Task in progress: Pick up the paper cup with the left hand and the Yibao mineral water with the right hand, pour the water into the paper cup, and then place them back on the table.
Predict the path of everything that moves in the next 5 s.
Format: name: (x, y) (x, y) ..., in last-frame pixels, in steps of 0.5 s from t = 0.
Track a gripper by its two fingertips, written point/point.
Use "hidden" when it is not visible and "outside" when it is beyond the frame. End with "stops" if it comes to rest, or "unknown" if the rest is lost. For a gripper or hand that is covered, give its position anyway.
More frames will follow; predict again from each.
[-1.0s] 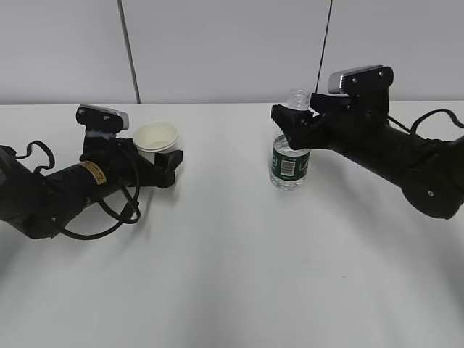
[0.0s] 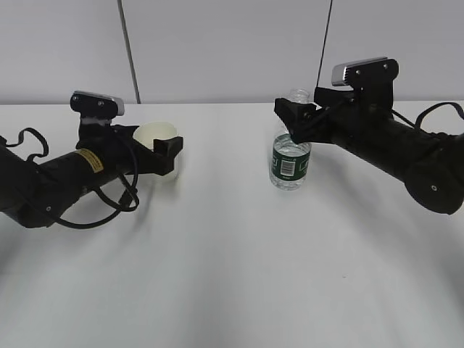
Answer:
robot's left gripper: (149, 135)/(177, 142) (145, 122)/(174, 130) (137, 101)/(168, 109) (123, 83)/(155, 90) (98, 79)/(133, 86) (53, 92)/(92, 98) (6, 136)/(51, 139) outside/(22, 192) outside outside outside
robot's right gripper: (282, 106)/(316, 97) (287, 94)/(321, 85) (298, 71)/(333, 62) (309, 60)/(344, 51) (322, 45)/(360, 37) (360, 52)/(402, 44) (419, 71)/outside (456, 139)/outside outside outside outside

